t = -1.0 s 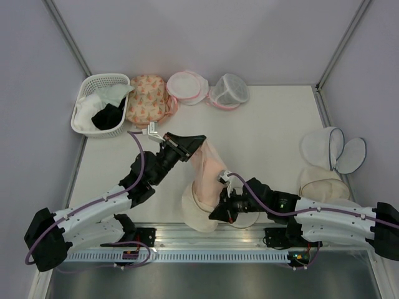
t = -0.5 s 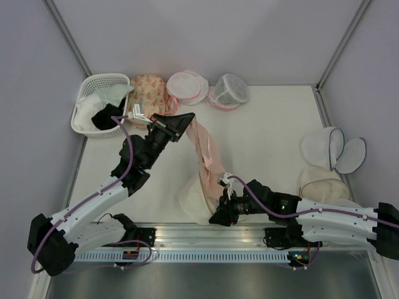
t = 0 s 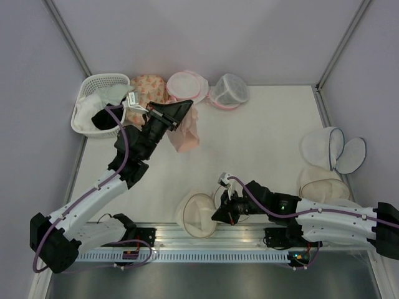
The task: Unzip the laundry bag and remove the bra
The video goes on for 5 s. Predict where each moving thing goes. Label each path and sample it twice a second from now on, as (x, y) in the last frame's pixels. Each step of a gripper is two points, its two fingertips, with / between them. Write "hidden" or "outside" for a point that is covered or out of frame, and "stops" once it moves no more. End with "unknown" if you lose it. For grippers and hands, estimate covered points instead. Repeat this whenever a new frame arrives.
pale pink bra: (184, 127) (168, 102) (119, 88) (102, 74) (109, 88) (104, 84) stops
cream round mesh laundry bag: (212, 211) (212, 211) (212, 211) (212, 211) (212, 211) (213, 210) (213, 210) (211, 209) (204, 208) (204, 207) (204, 204)
robot's left gripper: (191, 100)/(191, 100) (149, 61)/(149, 61) (100, 50)/(100, 50) (91, 35)/(91, 35) (102, 80)/(102, 79) (99, 102)/(113, 87) (160, 133)/(177, 130) (173, 160)/(188, 163) (172, 164)/(188, 167) stops
robot's right gripper: (212, 218)/(212, 218) (215, 216)/(215, 216) (215, 217)/(215, 217) (210, 218)/(211, 218) (210, 216)/(210, 216) (208, 209)/(212, 205) (246, 191)/(253, 192) (252, 203)/(259, 205) (244, 199)/(251, 201) (241, 201)/(248, 202) (237, 199)/(237, 199)

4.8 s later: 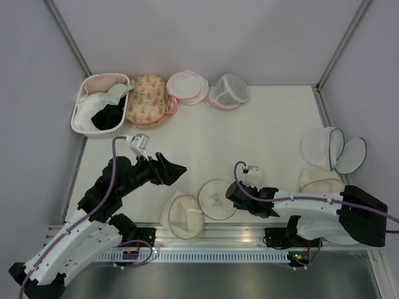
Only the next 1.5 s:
cream round mesh laundry bag: (198, 209) (216, 194) (231, 172) (221, 178)
robot's left gripper: (171, 165)/(185, 168) (168, 167)/(183, 170) (160, 166)/(175, 167) (150, 168)/(167, 166)
robot's right gripper: (237, 200)/(237, 200) (252, 183)/(252, 183) (255, 154)/(255, 154) (207, 186)/(209, 184)

